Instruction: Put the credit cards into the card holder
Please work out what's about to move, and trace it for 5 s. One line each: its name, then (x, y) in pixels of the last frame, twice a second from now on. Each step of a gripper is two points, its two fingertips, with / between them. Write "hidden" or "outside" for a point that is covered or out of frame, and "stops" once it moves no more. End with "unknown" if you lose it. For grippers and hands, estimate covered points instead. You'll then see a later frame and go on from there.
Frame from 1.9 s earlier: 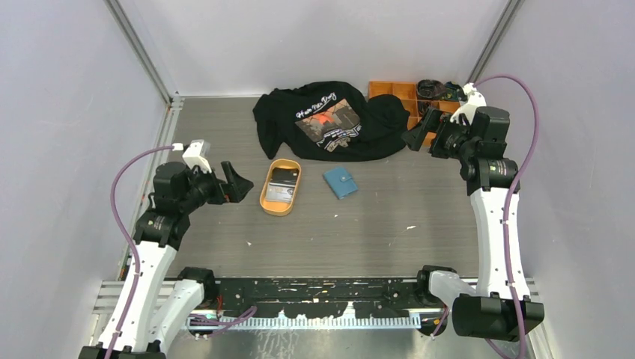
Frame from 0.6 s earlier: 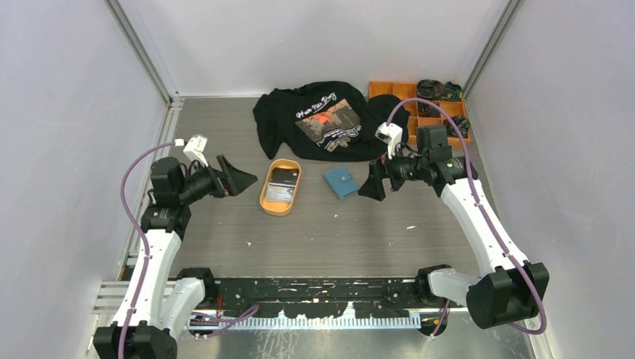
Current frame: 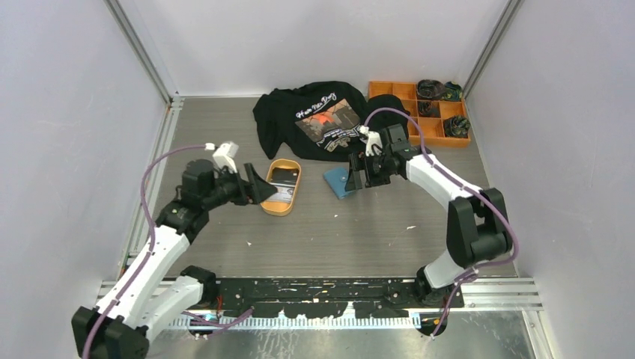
blue card holder: (340, 182) (340, 182) (337, 181) (341, 209) (344, 222) (344, 222) (345, 223) (345, 223) (346, 223) (346, 221) (344, 217)
robot's left gripper: (260, 189)/(277, 189) (285, 201)/(300, 198) (294, 201)/(308, 197) (297, 217)/(311, 216) (308, 221)/(321, 226) (316, 204)/(330, 209) (322, 209)/(331, 210) (320, 213)/(329, 213) (324, 215)/(330, 215) stops
robot's right gripper: (347, 188)/(365, 185) (347, 185)/(359, 186) (348, 189)/(349, 189) (355, 212)/(355, 212) (356, 221)/(359, 219) (363, 234)/(357, 209) (353, 225)/(346, 210) (351, 224)/(346, 211) (349, 219)/(348, 218) (351, 214)/(351, 214) (346, 200)/(346, 200)

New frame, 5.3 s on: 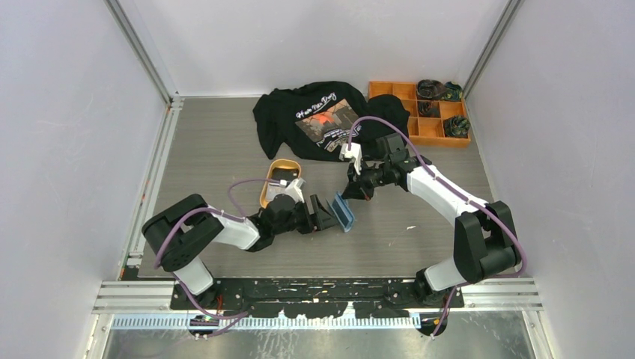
robot's left gripper: (324, 224)/(338, 221) (320, 221)/(334, 217) (310, 216)/(323, 214) (320, 211)/(332, 210) (329, 216)/(336, 216) (325, 218)/(332, 218) (320, 221)/(330, 222) (318, 219)/(329, 221) (318, 224)/(330, 224) (327, 221)/(337, 219) (335, 216)/(336, 216)
robot's right gripper: (343, 195)/(343, 195) (343, 195)/(343, 195) (345, 197)/(345, 197) (347, 201)/(347, 201) (349, 201)/(349, 201) (365, 205)/(365, 204) (377, 214)/(380, 206) (351, 215)/(350, 195) (362, 221)/(363, 215) (369, 226)/(370, 221) (369, 227)/(370, 223)

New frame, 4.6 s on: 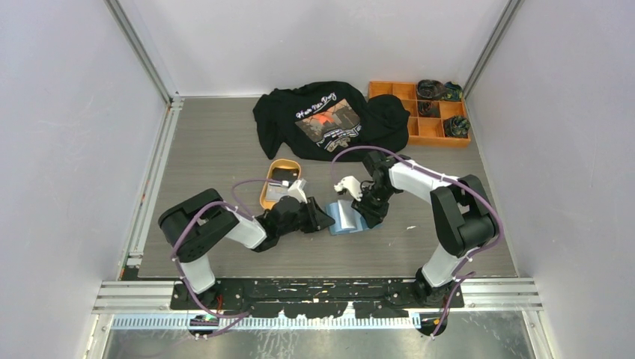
robot's left gripper: (330, 220)/(334, 220) (335, 215)/(335, 214) (331, 213)/(332, 213) (327, 218)/(328, 218) (325, 220)/(326, 220) (325, 221)/(326, 221) (328, 222)/(329, 222) (329, 223)/(331, 222) (322, 223)/(326, 223) (300, 209)/(319, 213) (278, 203)/(302, 208)
robot's right gripper: (370, 226)/(371, 222) (367, 223)/(369, 215) (351, 213)/(359, 205) (351, 211)/(359, 206) (355, 210)/(364, 208) (354, 211)/(362, 211) (346, 208)/(352, 209) (342, 209)/(347, 211) (348, 212)/(351, 212) (356, 201)/(360, 195) (353, 203)/(359, 183)

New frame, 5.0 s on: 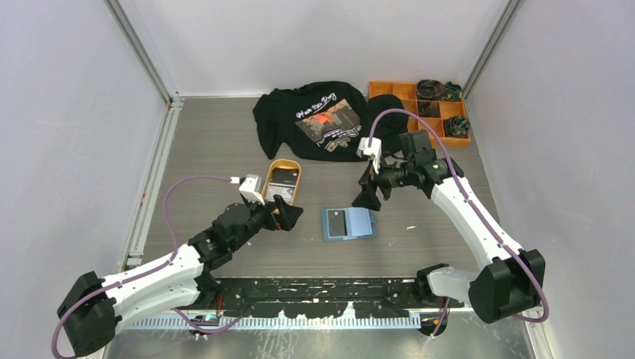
orange oval tray: (281, 186) (282, 187) (281, 187) (281, 187) (281, 187) (282, 186) (281, 185) (281, 185) (282, 186) (290, 188) (309, 204)
white credit card: (280, 193) (280, 193) (280, 193) (280, 193) (280, 193) (282, 192) (281, 192) (280, 194) (280, 194) (283, 195) (299, 206)
robot's left gripper: (278, 203)/(301, 207) (276, 198)/(293, 191) (263, 192)/(272, 178) (268, 192)/(277, 177) (277, 188)/(284, 173) (281, 179)/(287, 166) (274, 185)/(284, 173) (288, 173)/(301, 172) (292, 184)/(300, 186) (300, 192)/(302, 193) (311, 213)/(312, 216)
robot's right gripper: (353, 203)/(359, 183) (354, 206)/(361, 186) (351, 207)/(359, 189) (351, 208)/(358, 190) (351, 209)/(359, 191) (352, 209)/(359, 191) (352, 210)/(359, 192) (352, 211)/(359, 193) stops

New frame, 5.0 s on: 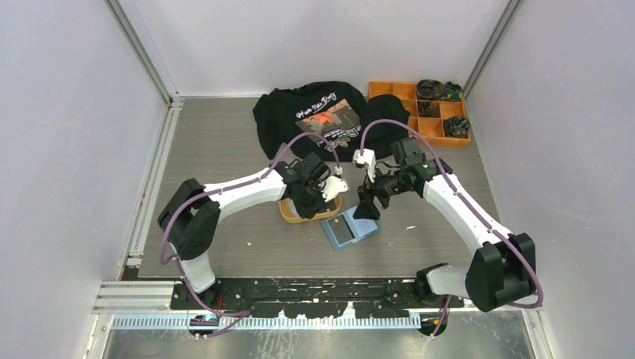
robot's left gripper: (310, 212)/(312, 217) (275, 194)/(295, 199) (277, 212)/(289, 206) (279, 213)/(286, 209) stops
robot's right gripper: (354, 216)/(359, 197) (340, 208)/(347, 192) (308, 195)/(327, 193) (303, 193)/(316, 197) (301, 199)/(312, 201) (296, 204)/(309, 205) (294, 204)/(304, 208) (292, 200)/(298, 204) (293, 207)/(301, 210) (296, 209)/(299, 210) (299, 205)/(302, 206)

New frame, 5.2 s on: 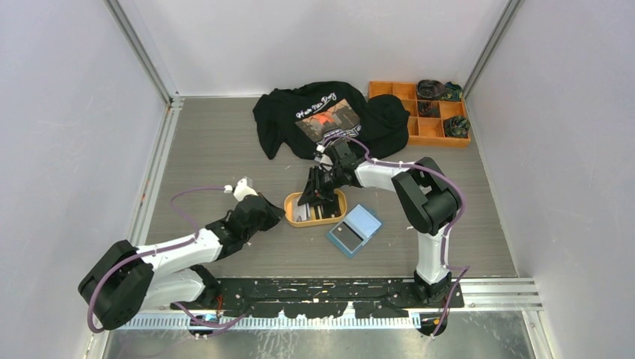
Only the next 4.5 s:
white credit card: (305, 210) (305, 210) (306, 209) (313, 205) (324, 195) (333, 187) (334, 188) (335, 189) stops
robot's left gripper: (282, 211)/(283, 211) (281, 210)/(282, 209) (281, 211)/(282, 210) (283, 213)/(284, 212) (280, 213)/(295, 211) (302, 212)/(312, 218) (321, 200)/(331, 208) (324, 198)/(330, 205) (319, 196)/(322, 203) (332, 193)/(332, 194)
robot's right gripper: (299, 204)/(303, 207) (303, 201)/(307, 203) (308, 200)/(308, 201) (316, 200)/(316, 200) (324, 191)/(325, 191) (341, 178)/(341, 178) (340, 179)/(340, 178) (338, 184)/(338, 184) (343, 182)/(343, 182) (338, 185)/(338, 185)

